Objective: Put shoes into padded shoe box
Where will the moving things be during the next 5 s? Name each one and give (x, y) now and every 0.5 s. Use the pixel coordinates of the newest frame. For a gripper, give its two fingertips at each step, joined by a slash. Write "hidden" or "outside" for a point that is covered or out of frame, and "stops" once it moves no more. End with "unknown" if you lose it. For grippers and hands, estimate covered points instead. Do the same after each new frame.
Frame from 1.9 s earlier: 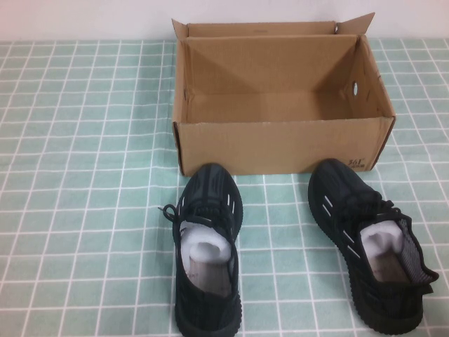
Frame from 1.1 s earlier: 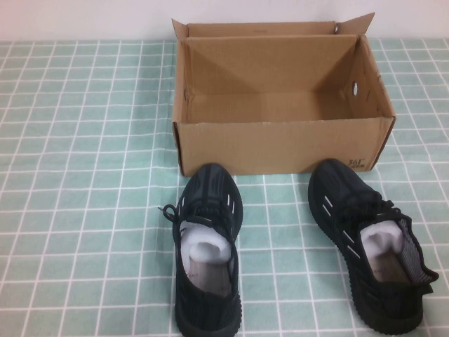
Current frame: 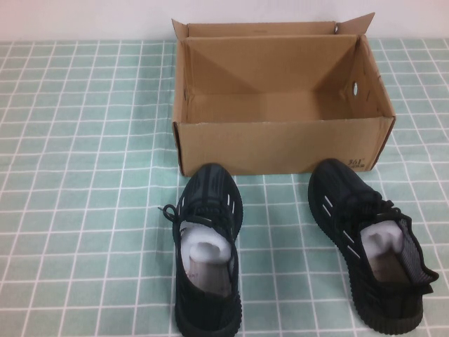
black sneaker with white stripes: (370, 246) (370, 246) (370, 246) (370, 246) (370, 246) (370, 246) (372, 247) (382, 257) (344, 191) (307, 125) (287, 78)
robot's right gripper: outside (399, 220)/(400, 213) (387, 230)/(382, 202) (383, 235)/(379, 215) (384, 231)/(381, 216) (379, 236)/(376, 221) (379, 227)/(379, 226) (388, 221)/(388, 221) (392, 188)/(392, 188) (344, 76)/(344, 76) (312, 32)/(312, 32)

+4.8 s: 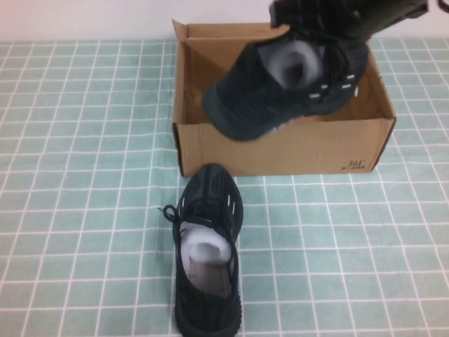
black sneaker with white stripes: (284, 86) (282, 81) (272, 87) (272, 86) (275, 93) stops
robot's right gripper: (318, 32)/(319, 32) (290, 44)/(290, 44) (278, 58)/(278, 58) (284, 59)/(284, 59) (280, 65)/(280, 65) (274, 68)/(274, 68) (274, 67)/(274, 67) (268, 69)/(280, 68) (274, 37)/(305, 35) (317, 23)/(318, 22) outside

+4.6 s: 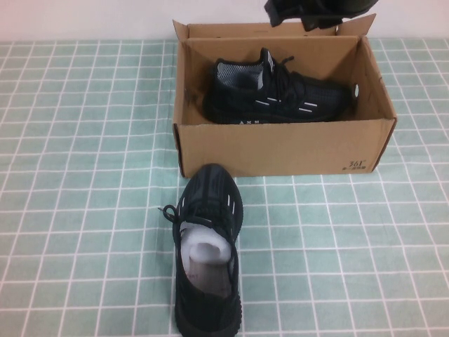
robot's right gripper: (309, 19)/(310, 19) outside outside outside outside outside outside stops

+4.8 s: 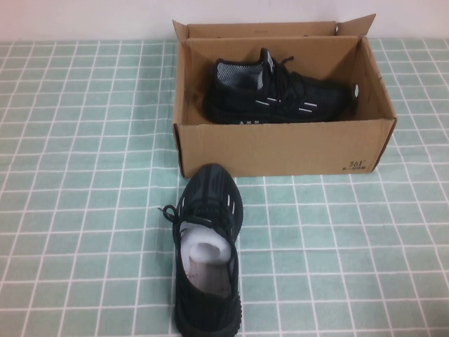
black sneaker with white stripes: (208, 251) (208, 251) (208, 251) (208, 251) (208, 251) (208, 251) (208, 256) (218, 249) (264, 130) (307, 65) (290, 63)
robot's left gripper: outside outside (73, 230)/(73, 230) (174, 251)/(174, 252) (209, 219)/(204, 243) (215, 221)/(212, 233) (216, 225)/(216, 225) (223, 211)/(223, 211) (271, 68)/(272, 68) outside outside

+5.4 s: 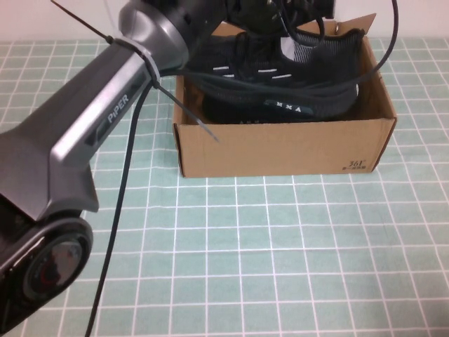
black sneaker with white stripes: (275, 75) (281, 70) (283, 82) (285, 94) (286, 105) (285, 112) (285, 116) stops
robot's left gripper: (307, 14)/(308, 14) (305, 15)/(305, 15) (334, 52)/(334, 52) (329, 62)/(330, 62) (311, 65)/(312, 65) (327, 86)/(327, 86) (329, 91)/(337, 93) (311, 24)/(334, 30) (200, 32)/(201, 32) (95, 110)/(95, 110) (119, 115)/(120, 115)

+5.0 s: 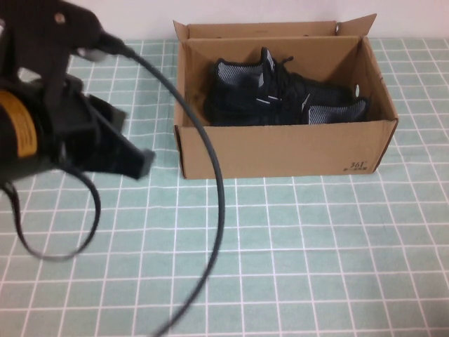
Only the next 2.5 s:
robot's left gripper: (119, 115)/(120, 115) (35, 171)/(36, 172) outside outside stops

